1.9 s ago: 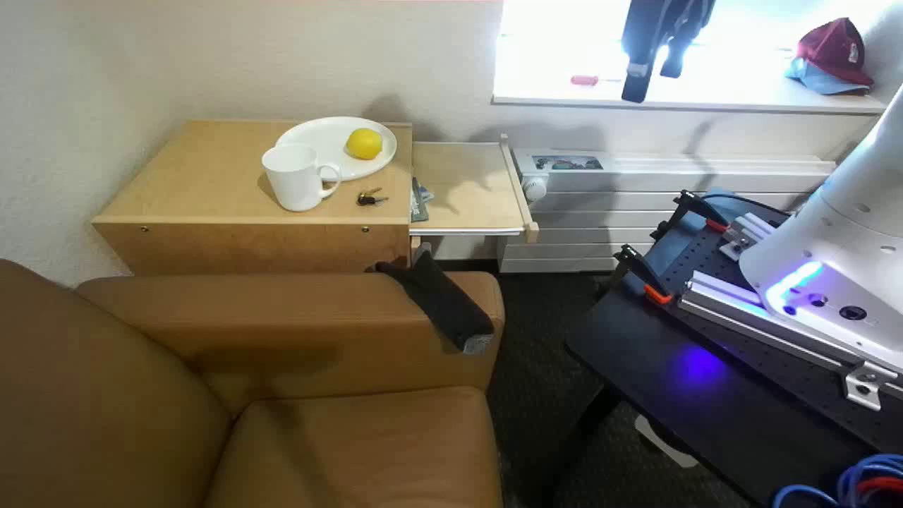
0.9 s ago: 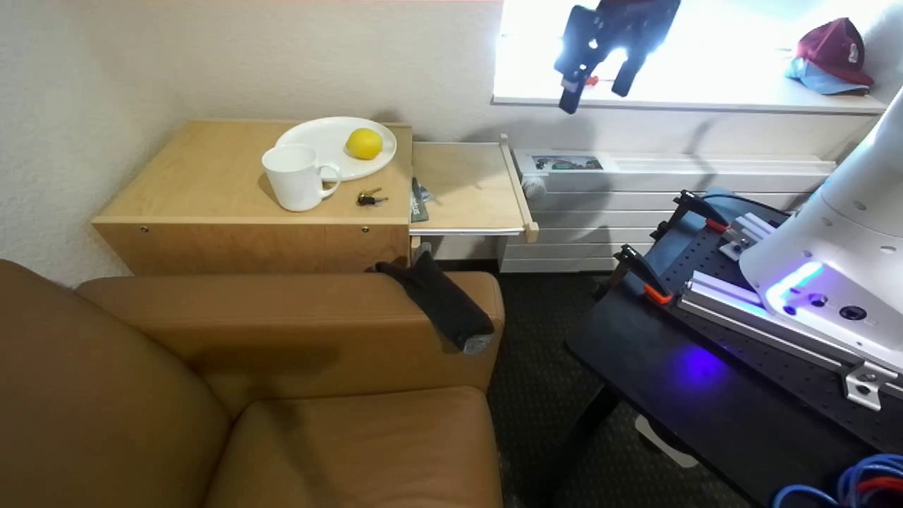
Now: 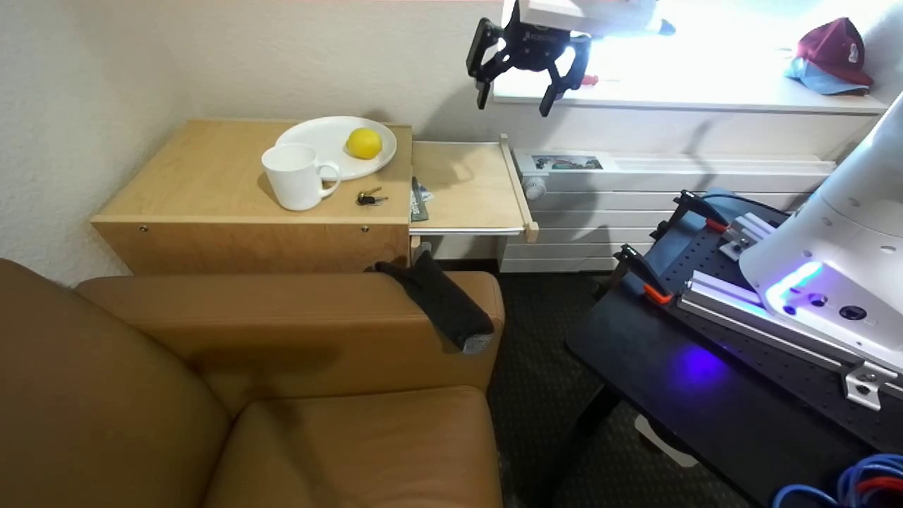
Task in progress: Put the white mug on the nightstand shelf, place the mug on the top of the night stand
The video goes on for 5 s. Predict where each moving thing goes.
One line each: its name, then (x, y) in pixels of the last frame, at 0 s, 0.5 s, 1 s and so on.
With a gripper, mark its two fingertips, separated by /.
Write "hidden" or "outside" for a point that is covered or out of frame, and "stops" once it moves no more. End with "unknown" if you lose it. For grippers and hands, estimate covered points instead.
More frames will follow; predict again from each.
gripper: (537, 109)/(481, 103) (487, 101)/(436, 84) (454, 129)/(408, 111) (424, 138)/(383, 115) (372, 145)/(327, 113) (375, 151)/(335, 121) (321, 166)/(289, 132) (312, 173)/(282, 140) (317, 189)/(291, 156) (315, 200)/(299, 176) (301, 192)/(297, 184)

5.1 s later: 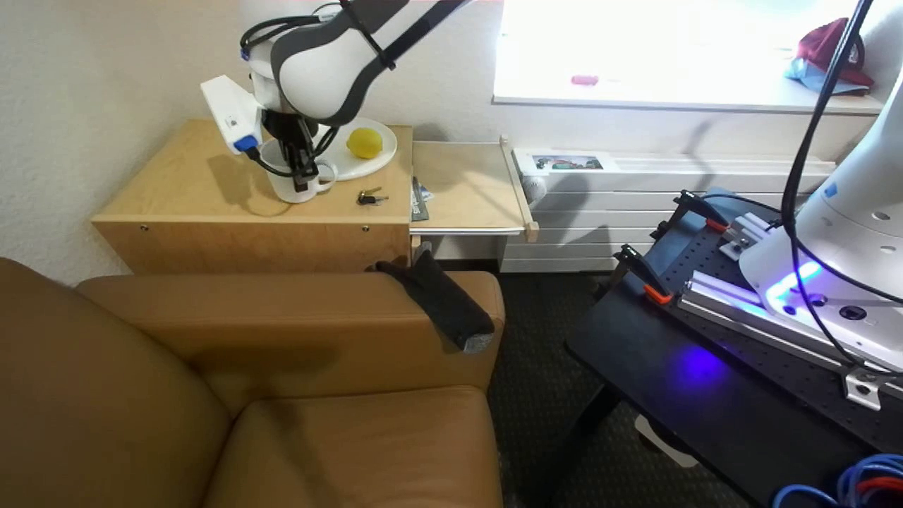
white mug: (295, 169) (304, 152) (320, 119) (392, 101) (453, 111) (478, 133) (474, 138) (468, 138) stops
gripper: (301, 189)/(299, 187) (307, 179)/(306, 178) (320, 129)/(319, 128) (388, 95)/(388, 94) (453, 119)/(453, 118) (473, 144)/(473, 143) (466, 147)/(466, 146) (458, 146)/(459, 145) (460, 152)/(461, 151) (462, 154)/(467, 142) (451, 99)/(460, 77)

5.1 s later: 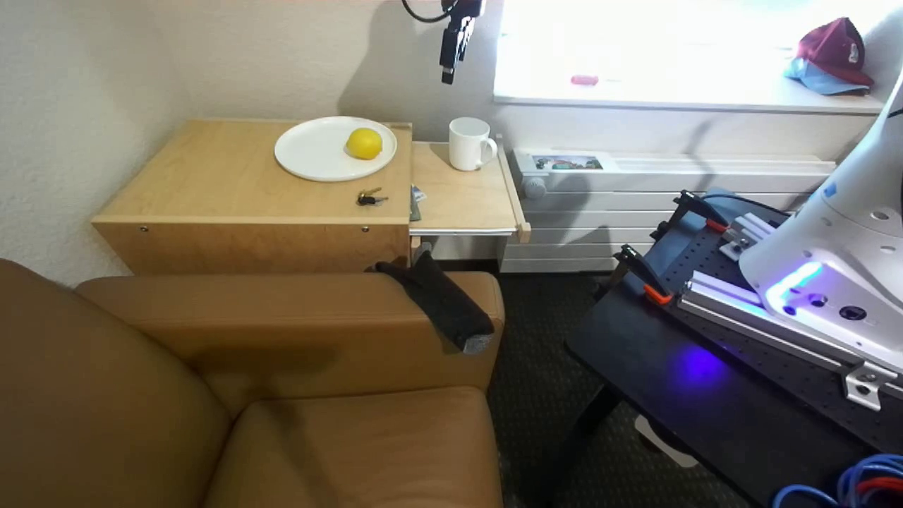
white mug: (470, 144) (470, 144) (470, 144) (470, 144) (470, 144) (470, 144) (469, 141) (467, 137) (463, 119) (421, 53) (330, 35)
gripper: (448, 81)/(456, 59) (450, 76)/(459, 53) (456, 95)/(465, 73) (467, 129)/(477, 109) (460, 148)/(471, 128) (450, 155)/(462, 136) (448, 150)/(455, 139) (455, 147)/(456, 146) (454, 132)/(454, 131) (420, 67)/(420, 66) (342, 42)/(341, 40)

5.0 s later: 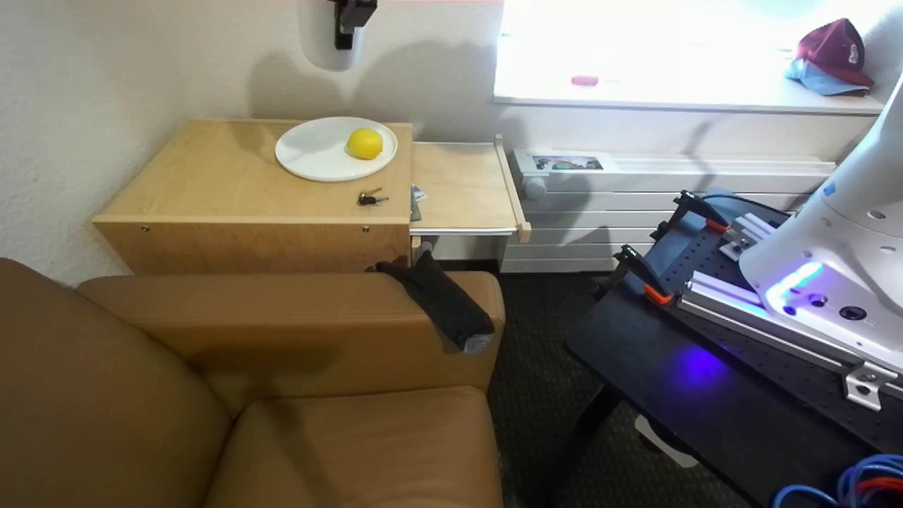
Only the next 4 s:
white mug: (330, 35) (323, 76) (316, 116) (310, 151) (306, 165) (303, 178) stops
gripper: (342, 42)/(341, 40) (352, 73)/(351, 71) (345, 147)/(343, 145) (323, 168)/(322, 166) (329, 182)/(328, 180) (311, 197)/(310, 196) (301, 199)/(300, 197) (302, 195)/(299, 184) (283, 177)/(280, 150)

